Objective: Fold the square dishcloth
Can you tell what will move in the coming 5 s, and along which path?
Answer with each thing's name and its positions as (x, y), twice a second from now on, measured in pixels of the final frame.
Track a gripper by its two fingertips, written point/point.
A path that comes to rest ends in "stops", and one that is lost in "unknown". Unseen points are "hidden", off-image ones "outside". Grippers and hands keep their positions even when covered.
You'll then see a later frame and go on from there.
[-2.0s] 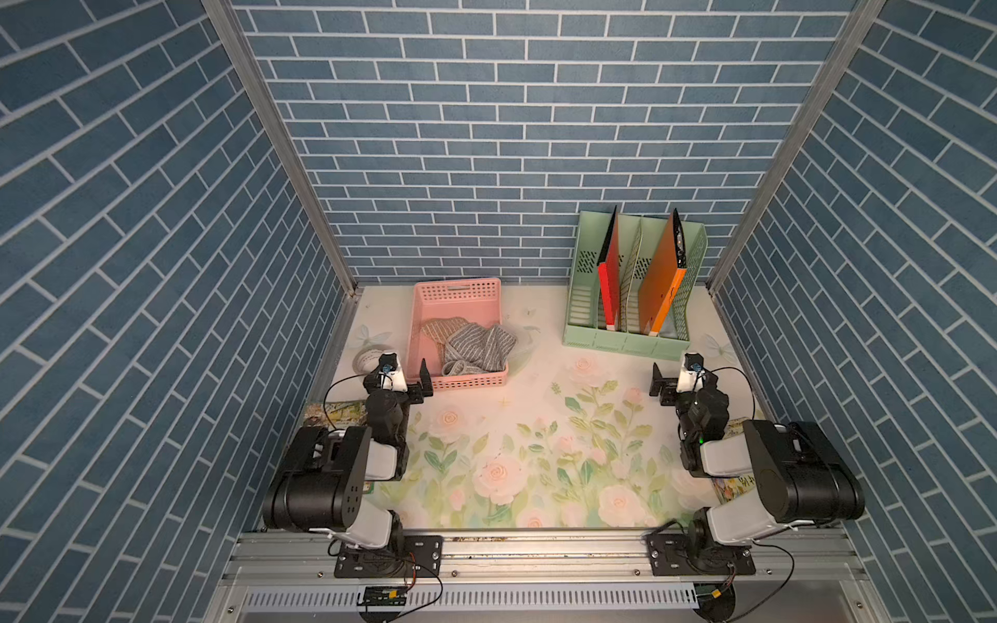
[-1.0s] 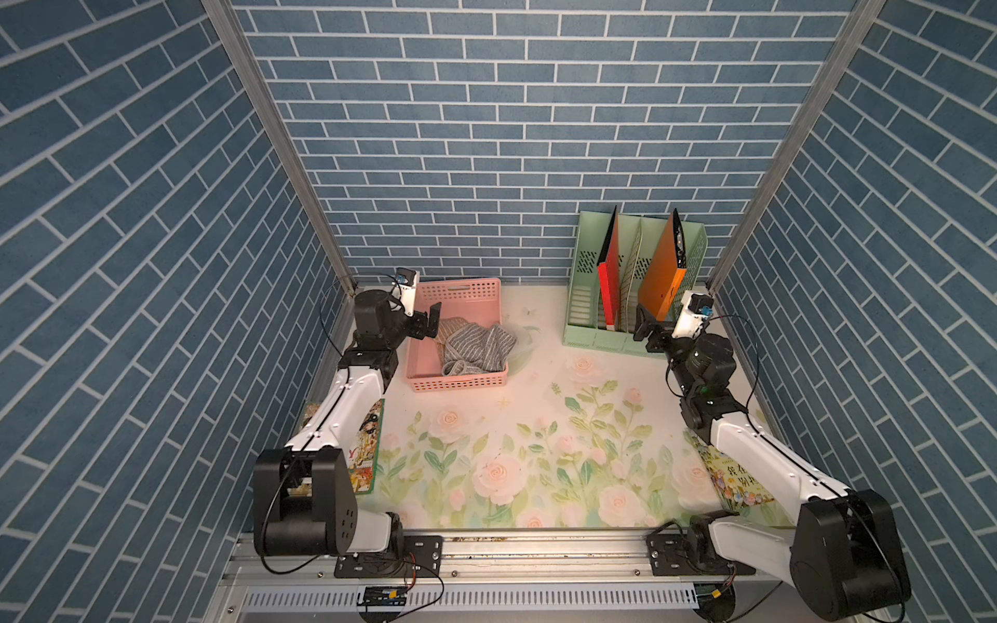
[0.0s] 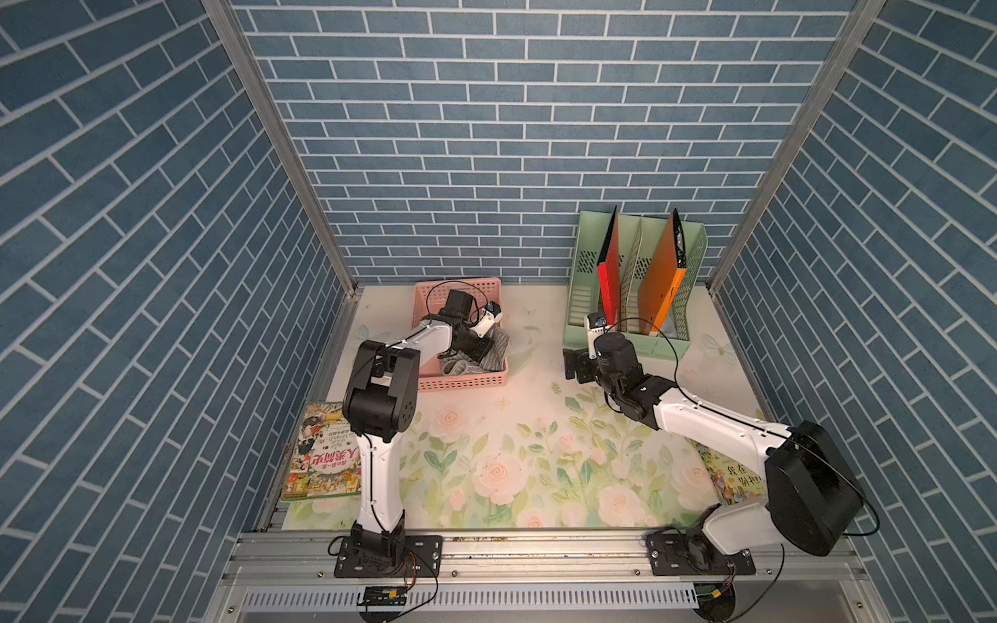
gray striped dishcloth: (475, 350) (484, 329) (508, 363) (525, 417) (525, 410) (525, 405) (525, 409) (530, 422) (523, 436) stops
robot's left gripper: (488, 348)/(489, 348) (481, 311)/(482, 311) (506, 342)/(507, 343) (516, 374)/(531, 397) (493, 391)/(507, 426) (492, 428)/(499, 457) (496, 436)/(497, 438) (501, 434)/(502, 440) (486, 450)/(487, 454) (479, 452)/(482, 479) (487, 451)/(488, 453)
robot's right gripper: (564, 351)/(600, 344) (563, 357)/(597, 349) (579, 358)/(616, 351) (589, 375)/(626, 371) (563, 413)/(595, 406) (553, 408)/(563, 406) (563, 401)/(564, 401) (555, 417)/(580, 410) (544, 437)/(570, 427) (545, 433)/(565, 429) (558, 424)/(558, 424)

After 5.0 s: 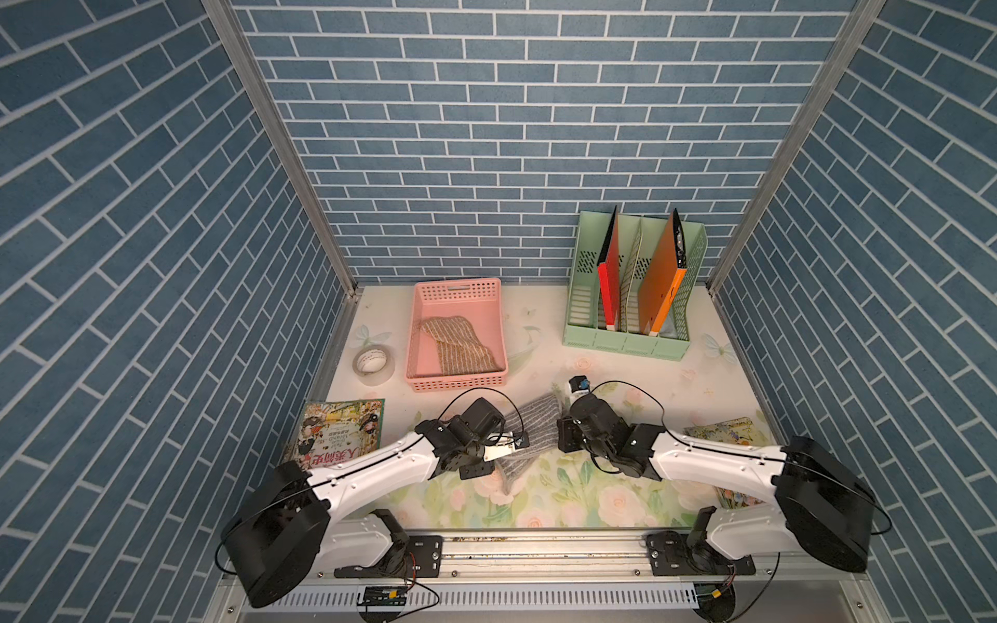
gray striped dishcloth: (530, 436) (554, 458) (568, 454) (569, 439) (570, 435) (567, 436) (562, 435) (552, 435) (552, 438) (554, 438) (561, 440)
robot's left gripper: (487, 451)/(488, 453) (501, 460)/(502, 475) (514, 453)/(515, 460) (512, 380)/(519, 399) (528, 440)/(531, 458) (553, 445)/(555, 464) (554, 448)/(555, 466) (528, 472)/(526, 488) (521, 443)/(522, 462) (516, 432)/(518, 449) (518, 418)/(521, 439)
robot's right gripper: (558, 424)/(558, 424) (587, 423)/(587, 423) (603, 426)/(603, 426) (588, 391)/(591, 392) (579, 364)/(601, 371) (569, 408)/(594, 412) (548, 383)/(571, 387) (541, 361)/(563, 366) (547, 393)/(561, 393) (570, 397)/(581, 398) (577, 411)/(605, 410)

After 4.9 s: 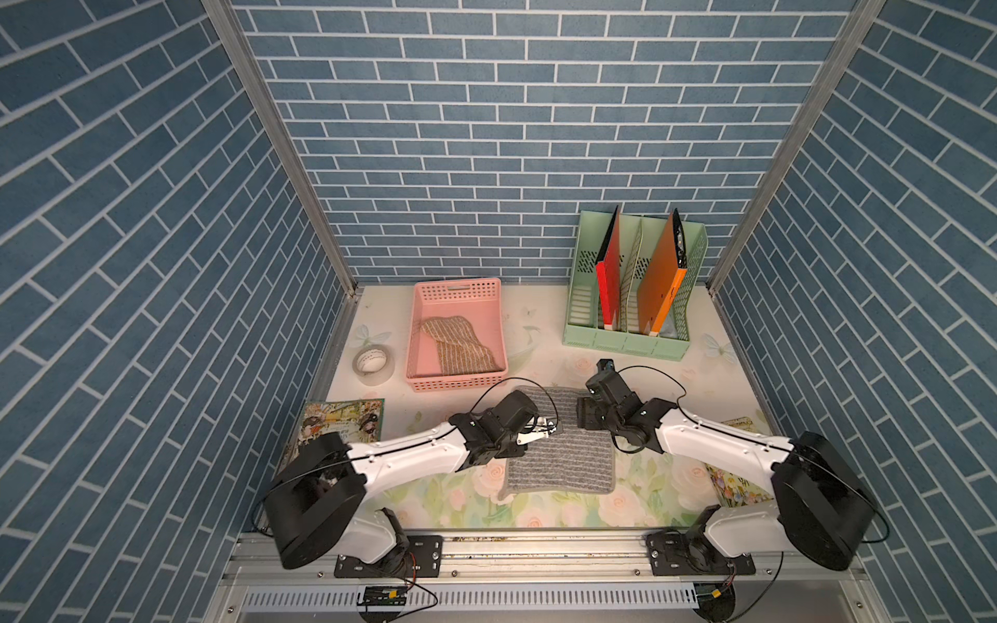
gray striped dishcloth: (561, 441) (561, 438) (559, 436) (562, 431) (559, 425) (562, 417) (564, 413) (564, 410) (565, 407) (569, 403) (572, 402)
robot's left gripper: (518, 415)/(521, 435) (508, 474)/(506, 495) (508, 478)/(506, 494) (505, 477)/(504, 479) (515, 450)/(515, 452) (509, 444)/(509, 446) (520, 417)/(520, 418) (519, 393)/(520, 394) (512, 371)/(519, 392) (519, 392)/(524, 411) (516, 392)/(521, 410)
robot's right gripper: (577, 408)/(605, 408) (584, 486)/(611, 482) (593, 483)/(611, 482) (598, 475)/(601, 475) (593, 448)/(597, 448) (608, 447)/(613, 447) (604, 422)/(611, 423) (596, 401)/(622, 406) (593, 394)/(619, 399) (585, 394)/(600, 399) (589, 384)/(604, 388)

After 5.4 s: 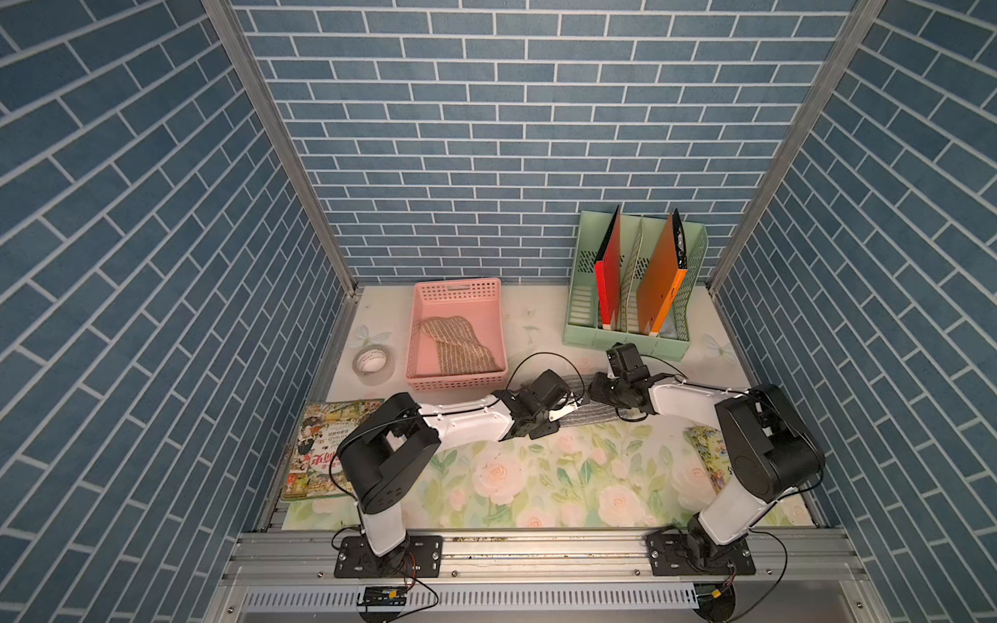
gray striped dishcloth: (573, 402) (579, 410) (577, 425) (578, 429) (567, 429) stops
robot's left gripper: (544, 400)/(550, 417) (537, 395)/(542, 411) (539, 367)/(546, 385) (534, 390)/(542, 409) (535, 384)/(543, 401) (510, 409)/(514, 434) (520, 468)/(516, 494) (544, 462)/(538, 488) (549, 465)/(542, 491) (547, 463)/(543, 479) (542, 468)/(541, 471)
robot's right gripper: (590, 389)/(602, 393) (599, 409)/(612, 413) (578, 445)/(593, 446) (599, 438)/(613, 441) (583, 462)/(593, 463) (569, 445)/(584, 445) (561, 406)/(573, 407) stops

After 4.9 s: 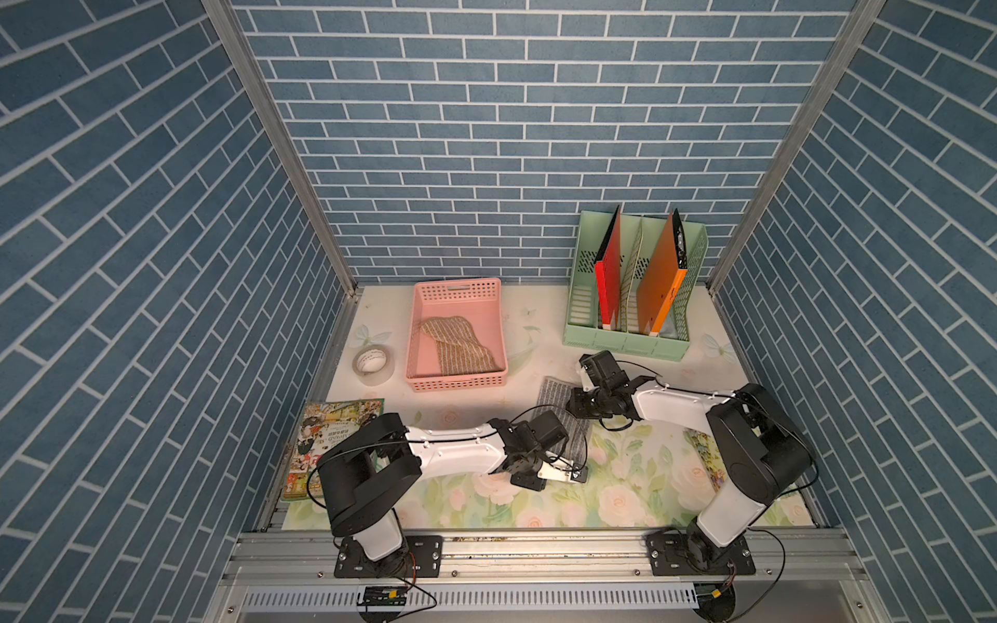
gray striped dishcloth: (562, 428) (560, 432) (560, 432) (565, 430) (570, 426) (572, 423) (569, 420) (570, 416) stops
robot's left gripper: (544, 468)/(543, 471) (539, 471)/(538, 475) (539, 469)/(538, 474) (557, 450)/(556, 455) (555, 451)/(554, 456) (563, 437)/(562, 442) (568, 412)/(568, 416) (568, 402)/(568, 409) (569, 387)/(569, 400) (562, 366)/(566, 384) (548, 387)/(553, 400)
robot's right gripper: (567, 408)/(575, 408) (566, 403)/(574, 403) (560, 441)/(567, 441) (571, 404)/(579, 405) (576, 409)/(582, 410) (597, 390)/(606, 392) (611, 392)/(621, 395) (616, 397)/(625, 400) (605, 416)/(614, 419) (581, 416)/(588, 419) (560, 403)/(565, 405)

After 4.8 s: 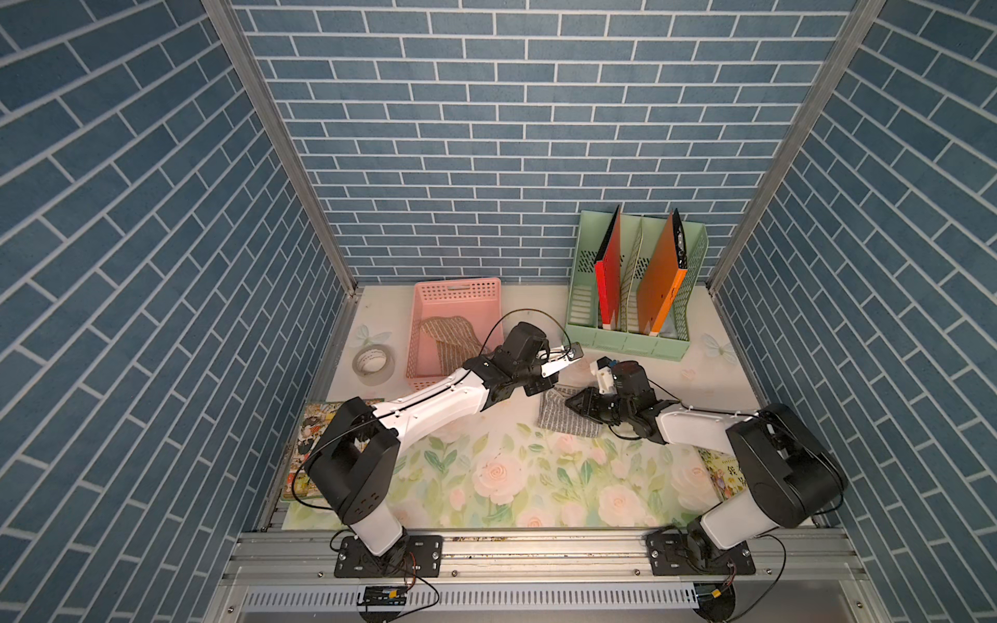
gray striped dishcloth: (572, 411) (572, 409) (570, 406) (564, 401) (561, 400) (622, 404) (649, 409) (657, 411) stops
robot's left gripper: (550, 356)/(557, 372) (544, 399)/(547, 406) (542, 401)/(545, 407) (542, 371)/(549, 381) (473, 340)/(488, 354) (436, 339)/(456, 354) (438, 343)/(452, 352) (446, 320)/(447, 320) (443, 306)/(472, 322) (454, 323)/(468, 329) (457, 335)/(465, 339)
robot's right gripper: (565, 403)/(571, 406) (558, 399)/(562, 401) (570, 419)/(576, 421) (566, 426)/(572, 428) (540, 395)/(547, 398) (596, 396)/(603, 400) (631, 384)/(641, 390) (601, 367)/(613, 370) (600, 382)/(617, 385) stops

